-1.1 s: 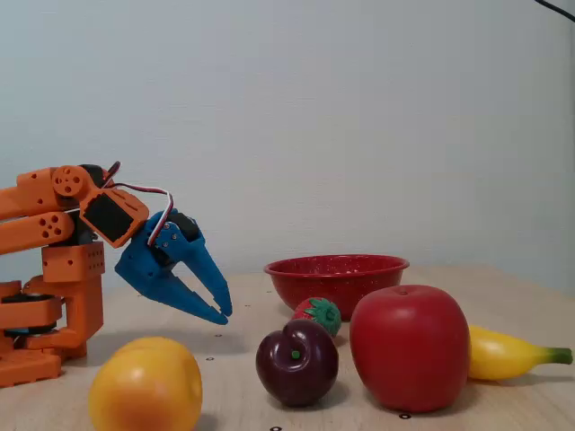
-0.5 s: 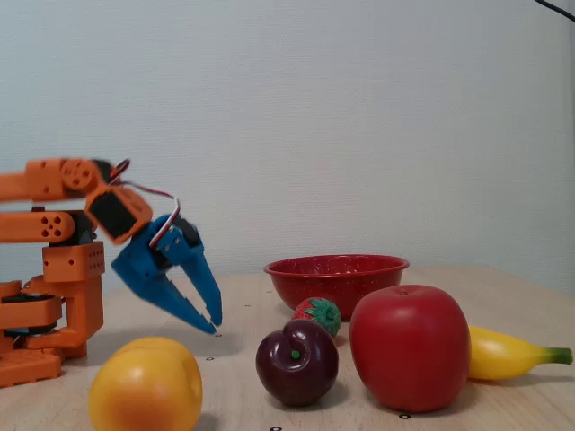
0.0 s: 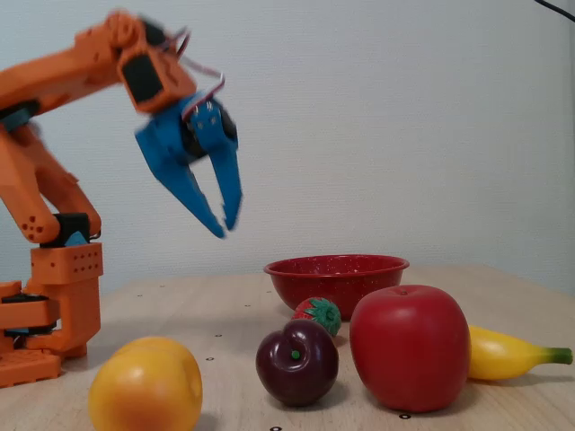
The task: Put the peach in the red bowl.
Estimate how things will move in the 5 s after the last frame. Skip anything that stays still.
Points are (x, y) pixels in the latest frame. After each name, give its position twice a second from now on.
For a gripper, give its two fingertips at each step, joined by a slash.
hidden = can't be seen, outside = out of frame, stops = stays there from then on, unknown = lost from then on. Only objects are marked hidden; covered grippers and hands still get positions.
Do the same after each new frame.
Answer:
yellow-orange peach: (146, 391) (146, 391) (146, 391) (146, 391) (146, 391) (146, 391) (140, 393) (132, 395) (147, 345) (167, 282) (258, 152)
blue robot gripper: (222, 236)/(230, 228) (124, 264)/(179, 256) (66, 321)/(198, 304) (65, 365)/(215, 341) (72, 385)/(226, 353) (70, 406)/(224, 372) (70, 421)/(217, 391) (72, 429)/(208, 409) (89, 383)/(224, 361) (111, 324)/(247, 297) (220, 197)/(322, 157)

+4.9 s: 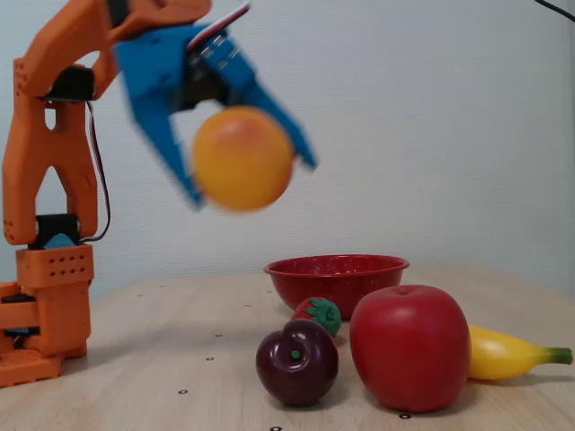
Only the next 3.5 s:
yellow-orange peach: (243, 159) (318, 124) (309, 198) (324, 264) (352, 279) (347, 281) (336, 283) (336, 284)
blue robot gripper: (199, 207)/(314, 167) (304, 160)/(356, 116) (287, 224)/(343, 199) (290, 269)/(352, 241) (303, 213)/(332, 199) (257, 186)/(266, 177) (217, 261)/(222, 252) (217, 312)/(221, 304)

